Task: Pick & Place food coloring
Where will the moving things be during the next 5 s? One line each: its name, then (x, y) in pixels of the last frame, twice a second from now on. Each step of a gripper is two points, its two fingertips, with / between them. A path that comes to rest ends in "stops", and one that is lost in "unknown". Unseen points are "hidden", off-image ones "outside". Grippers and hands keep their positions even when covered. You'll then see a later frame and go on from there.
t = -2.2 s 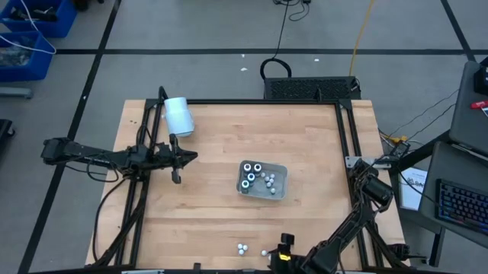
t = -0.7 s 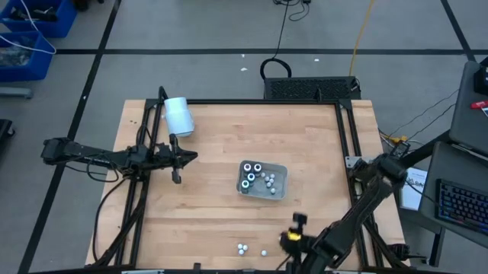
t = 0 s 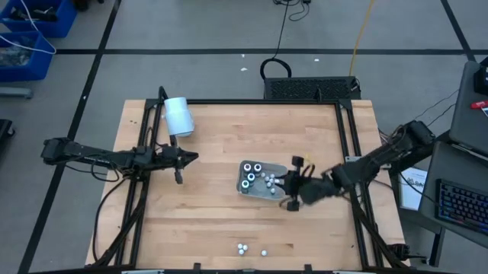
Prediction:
robot's left gripper: (199, 154)/(199, 156) (197, 146)/(197, 148) stops
robot's right gripper: (275, 182)/(275, 179) (272, 172)/(272, 169) (275, 182)/(275, 179) (276, 177)/(276, 174) (275, 178)/(276, 175) (275, 176)/(275, 173) (267, 176)/(267, 173) (256, 185)/(257, 182) stops

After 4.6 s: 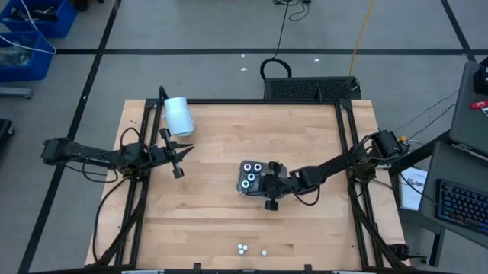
robot's left gripper: (194, 145)/(195, 147) (194, 144)/(195, 146) (194, 144)/(195, 146) (194, 147)/(195, 149) (194, 145)/(194, 147) (194, 145)/(194, 146) (194, 142)/(195, 144) (216, 174)/(216, 174) (242, 212)/(242, 213) (272, 246)/(270, 252) (271, 243)/(270, 255)
robot's right gripper: (257, 186)/(258, 183) (258, 188)/(258, 182) (267, 182)/(266, 176) (291, 162)/(291, 162) (301, 162)/(301, 162) stops

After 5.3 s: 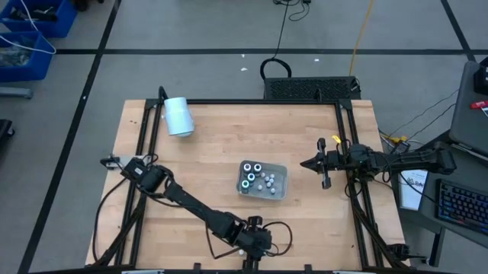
white-capped food coloring bottle: hidden hidden hidden hidden hidden hidden (232, 198) (205, 177) (203, 169) (233, 169) (269, 177)
robot's left gripper: (267, 243)/(266, 255) (266, 246)/(265, 258) (267, 248)/(266, 260) (267, 248)/(266, 260) (267, 252)/(266, 256) (266, 231)/(265, 235) (237, 191)/(238, 196) (205, 166)/(206, 171) (206, 168)/(207, 172) (235, 164)/(236, 168) (279, 175)/(279, 179)

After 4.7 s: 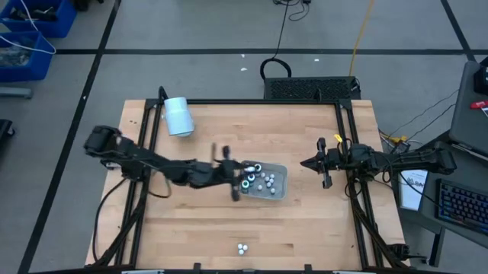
white-capped food coloring bottle: (249, 169) (278, 180) (278, 179) (277, 180) (277, 192) hidden hidden hidden hidden hidden hidden
robot's left gripper: (255, 165)/(256, 170) (283, 179)/(284, 183) (281, 179)/(282, 182) (280, 180)/(280, 183) (280, 192)/(280, 196) (283, 181)/(283, 185) (283, 179)/(283, 182) stops

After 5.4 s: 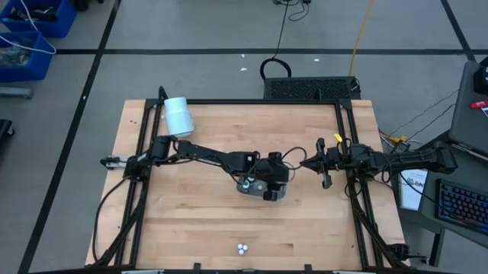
robot's left gripper: (287, 177)/(286, 185) (263, 206)/(260, 214) (252, 245)/(250, 251) (250, 247)/(249, 254) (251, 242)/(250, 254) (253, 242)/(251, 254) (247, 242)/(244, 254) (243, 238)/(239, 249) (245, 240)/(240, 251) (245, 240)/(239, 251) (241, 230)/(235, 241)

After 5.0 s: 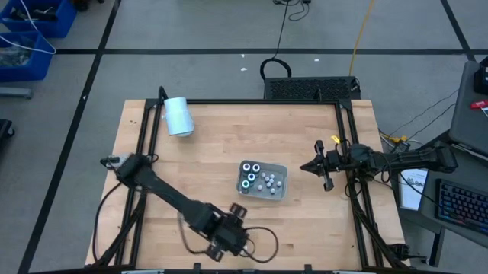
robot's left gripper: (241, 230)/(235, 241) (218, 204)/(218, 205) (206, 178)/(206, 178) stops
robot's right gripper: (300, 169)/(300, 169) (302, 187)/(302, 187) (270, 219)/(270, 219) (243, 243)/(242, 239) (248, 252)/(245, 243) (248, 249)/(246, 240) (245, 254)/(243, 245) (244, 251)/(243, 242) stops

